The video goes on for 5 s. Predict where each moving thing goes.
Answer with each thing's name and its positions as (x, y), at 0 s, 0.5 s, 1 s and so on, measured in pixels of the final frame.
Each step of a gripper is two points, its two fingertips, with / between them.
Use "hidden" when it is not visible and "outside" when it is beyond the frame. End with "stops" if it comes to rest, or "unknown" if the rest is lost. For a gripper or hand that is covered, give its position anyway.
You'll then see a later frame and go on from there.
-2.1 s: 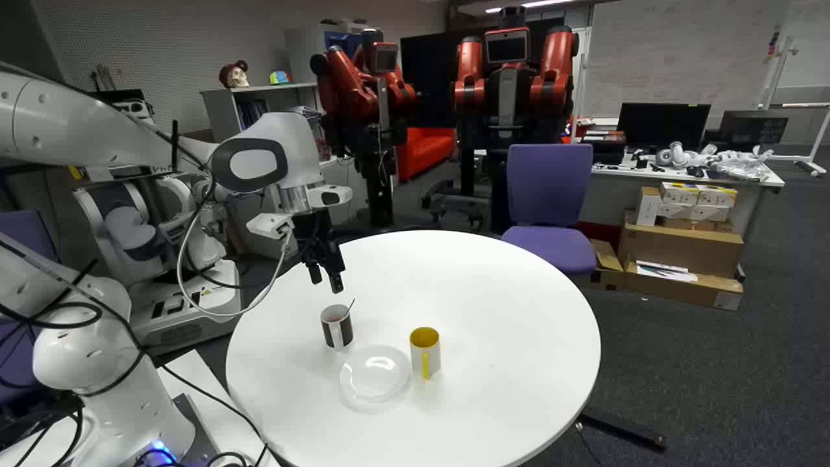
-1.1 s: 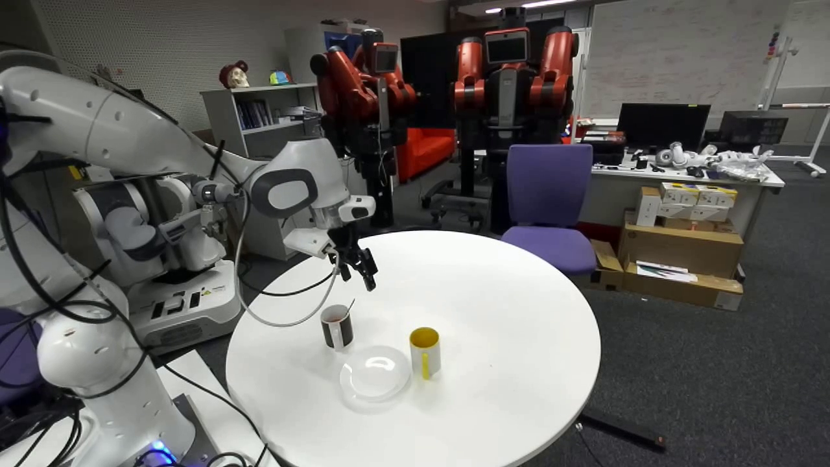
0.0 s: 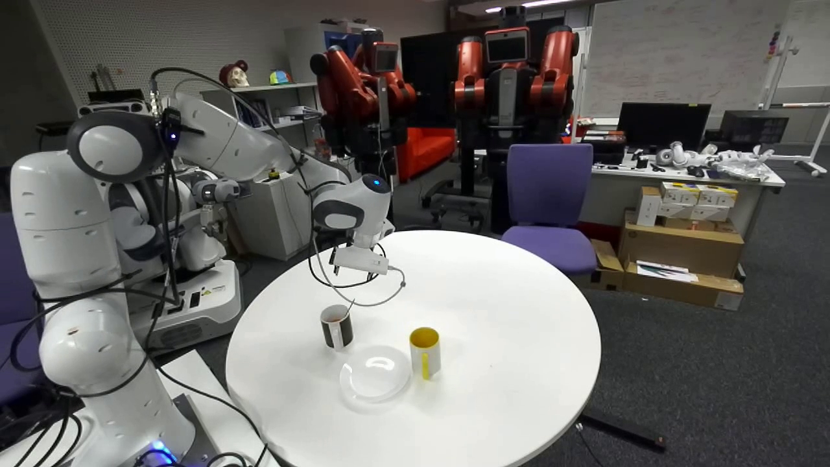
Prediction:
gripper: (367, 280)/(339, 275) (366, 298)/(337, 293) (379, 292)/(350, 289) (371, 295)/(343, 292) (366, 299)/(338, 294) (367, 302)/(339, 296) (366, 306)/(338, 298) (368, 305)/(341, 297) (367, 305)/(341, 296) (369, 298)/(343, 290) (363, 299)/(335, 292)

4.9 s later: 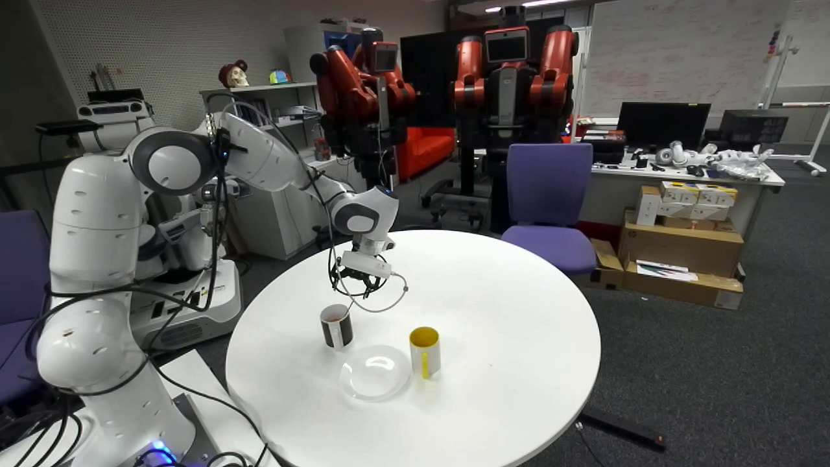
gripper: (364, 299)/(336, 291) (359, 305)/(331, 297) (359, 309)/(331, 302) (357, 311)/(331, 304) (357, 309)/(331, 303) (352, 310)/(337, 307) (345, 309)/(345, 309) (348, 308)/(348, 308) (348, 298)/(347, 298) (337, 294)/(337, 294) (337, 292)/(336, 292)

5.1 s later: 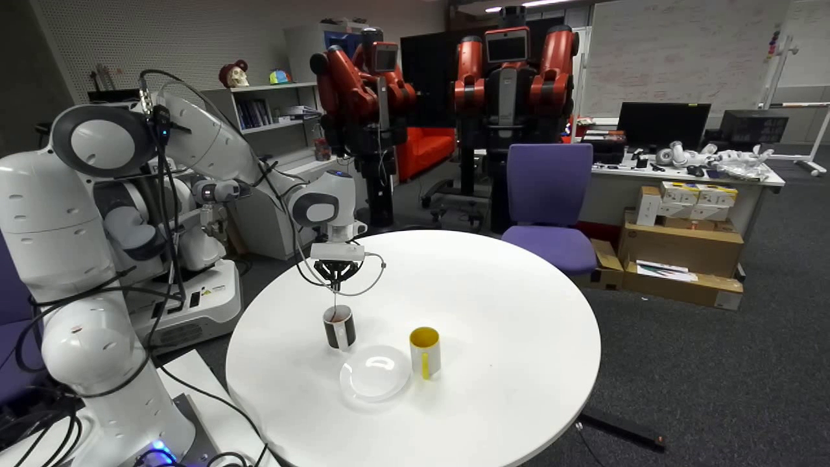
metal spoon: (335, 310) (337, 312) (339, 314) (339, 316) (336, 320) (340, 322) stops
gripper: (337, 292)/(336, 292) (342, 294)/(342, 294) (343, 296)/(343, 296) (338, 303)/(337, 303) (336, 306)/(336, 306) (340, 308)/(340, 308) stops

